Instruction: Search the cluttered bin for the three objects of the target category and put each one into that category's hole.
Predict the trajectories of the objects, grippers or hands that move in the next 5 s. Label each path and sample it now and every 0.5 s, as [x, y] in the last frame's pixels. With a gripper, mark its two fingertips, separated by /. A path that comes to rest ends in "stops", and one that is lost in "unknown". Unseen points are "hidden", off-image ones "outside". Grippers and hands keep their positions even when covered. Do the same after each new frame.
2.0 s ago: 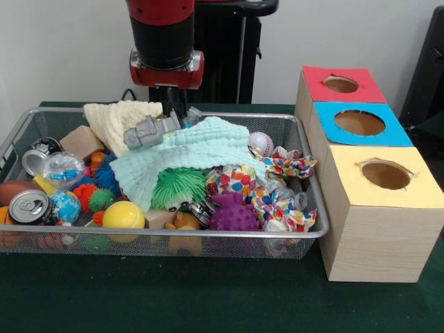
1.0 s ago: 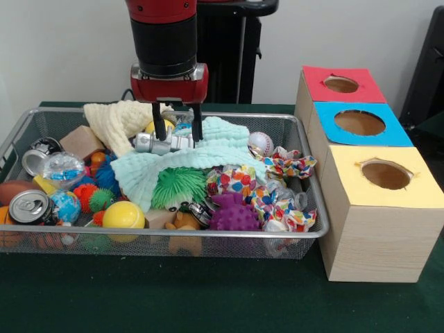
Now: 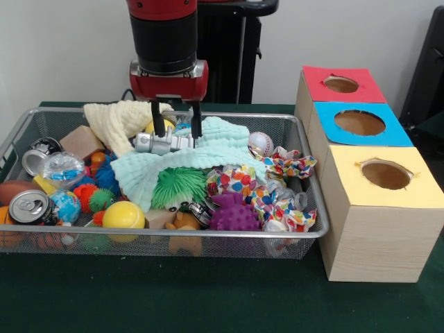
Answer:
gripper: [188, 137]/[162, 137] [192, 145]/[165, 145] [205, 182]/[177, 181] [203, 201]/[174, 200] [197, 212]/[168, 210] [193, 217]/[164, 215] [193, 217]/[164, 215] [195, 213]/[166, 211] [193, 204]/[166, 203] [198, 207]/[171, 206] [201, 209]/[175, 208]

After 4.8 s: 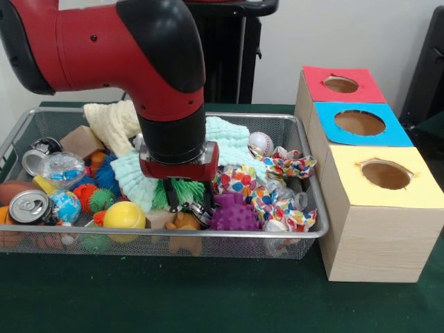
brown plush dog: [185, 234] [185, 234] [185, 234] [185, 234] [185, 234] [185, 234] [185, 234] [188, 234] [193, 234] stops
gripper: [201, 209]/[175, 208] [197, 208]/[170, 207] [186, 208]/[159, 206] [188, 211]/[162, 209] [193, 217]/[167, 216] [193, 218]/[166, 217] [188, 229]/[161, 227] [191, 241]/[165, 239] [204, 243]/[177, 242] [207, 243]/[181, 242] [207, 243]/[181, 242]

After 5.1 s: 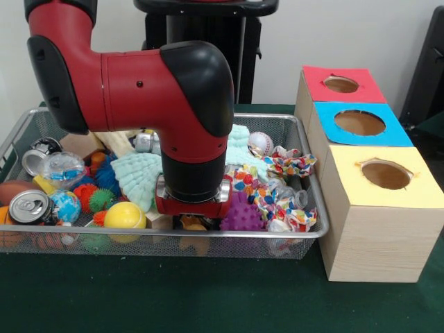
brown plush dog: [194, 234] [194, 234] [194, 234] [194, 234] [194, 234] [194, 234] [194, 235] [194, 235] [194, 235] [185, 216] [183, 180]
gripper: [207, 243]/[181, 242] [207, 243]/[181, 242] [207, 243]/[181, 242] [207, 244]/[181, 243] [207, 244]/[181, 243] [207, 245]/[181, 244] [207, 247]/[181, 246] [196, 247]/[193, 247] [196, 247]/[193, 247] [192, 232]/[189, 232] [178, 199]/[175, 199]

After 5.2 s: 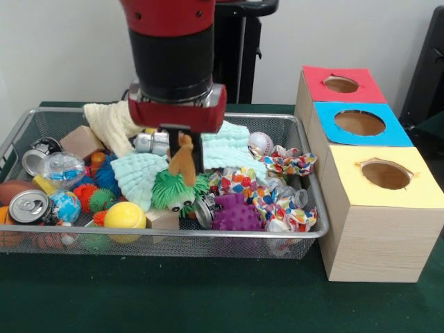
brown plush dog: [182, 160] [224, 112] [250, 81] [264, 70] [292, 68] [323, 56] [336, 48] [330, 67] [332, 79] stops
gripper: [182, 180]/[178, 180] [222, 134]/[218, 133] [256, 96]/[252, 96] [264, 81]/[260, 82] [286, 84]/[283, 85] [328, 68]/[325, 69] [341, 55]/[338, 55] [334, 76]/[331, 76] [333, 92]/[330, 92] [342, 87]/[340, 87] [337, 89]/[335, 90]

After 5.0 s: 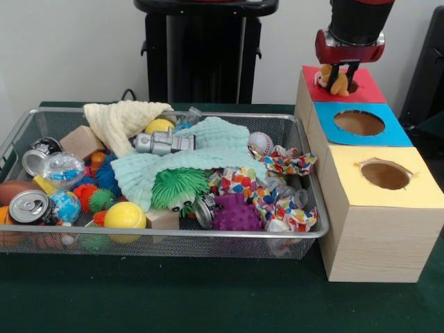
brown plush dog: [334, 80] [334, 80] [334, 80] [335, 80] [336, 78] [339, 77] [342, 78] [343, 79] hidden hidden hidden
gripper: [337, 90]/[334, 90] [335, 92]/[332, 92] [335, 92]/[333, 92] [335, 92]/[333, 92] [337, 90]/[335, 90] [341, 85]/[338, 85] [346, 87]/[344, 87] [342, 102]/[340, 102] [332, 114]/[329, 114] stops

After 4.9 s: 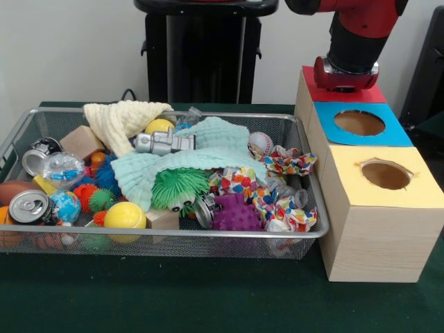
gripper: [330, 114]/[328, 114] [335, 112]/[324, 112] [336, 111]/[324, 111] [341, 103]/[328, 103] [342, 101]/[328, 101] [342, 101]/[328, 101] [342, 101]/[328, 101] [342, 101]/[328, 101] [342, 101]/[328, 101] [342, 100]/[330, 100] [336, 99]/[334, 99]

